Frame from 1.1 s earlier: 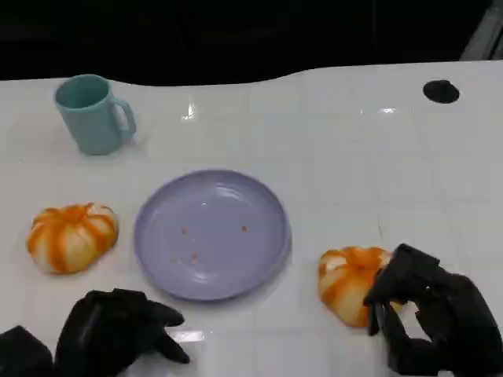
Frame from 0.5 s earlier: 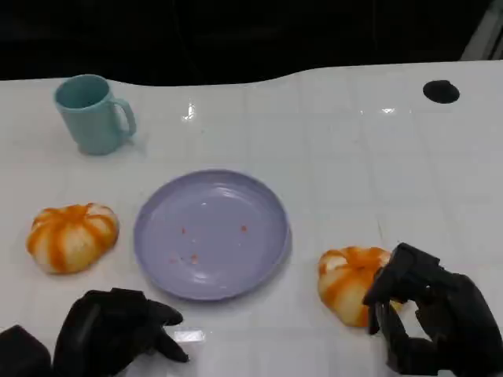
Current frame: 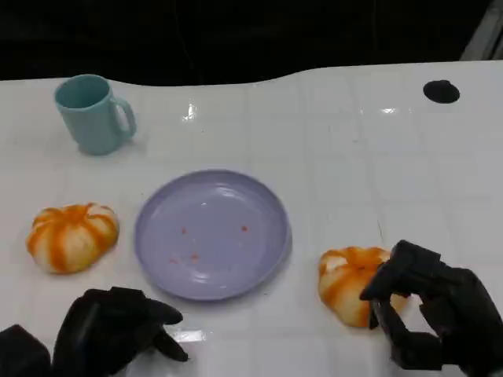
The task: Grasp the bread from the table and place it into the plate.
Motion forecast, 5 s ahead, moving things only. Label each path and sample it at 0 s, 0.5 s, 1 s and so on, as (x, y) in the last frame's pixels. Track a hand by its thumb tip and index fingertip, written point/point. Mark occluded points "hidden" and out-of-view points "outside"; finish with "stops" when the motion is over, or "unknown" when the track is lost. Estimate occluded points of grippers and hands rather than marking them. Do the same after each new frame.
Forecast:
orange-striped bread roll: (363, 286) (363, 286) (363, 286) (363, 286) (362, 285) (354, 279) (354, 276) (325, 244) (273, 224) (242, 218) (225, 226)
left robot hand: (186, 358)/(181, 317) (187, 358)/(181, 317) (190, 357)/(184, 316) (193, 356)/(187, 315) (193, 357)/(187, 316) (193, 359)/(189, 318) (193, 359)/(188, 318) (193, 359)/(188, 318) (195, 361)/(191, 320) (197, 362)/(193, 321) (198, 363)/(195, 322)
right robot hand: (376, 302)/(361, 298) (366, 316)/(335, 262) (375, 323)/(334, 257) (384, 330)/(333, 252) (378, 328)/(332, 258) (360, 307)/(327, 258) (358, 305)/(331, 262) (332, 281)/(310, 234) (284, 260)/(259, 213) (255, 250)/(225, 206) (246, 254)/(210, 199)

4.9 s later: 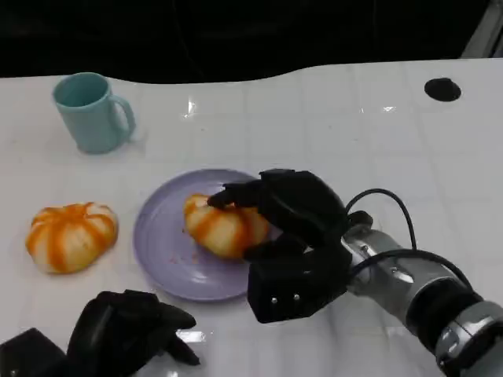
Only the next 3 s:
orange-striped bread roll: (227, 225) (215, 232) (206, 239) stops
right robot hand: (244, 254)/(208, 202) (251, 252)/(217, 190) (263, 255)/(233, 190) (302, 280)/(278, 238) (341, 304)/(323, 287) (366, 319)/(351, 317) (370, 321)/(355, 317)

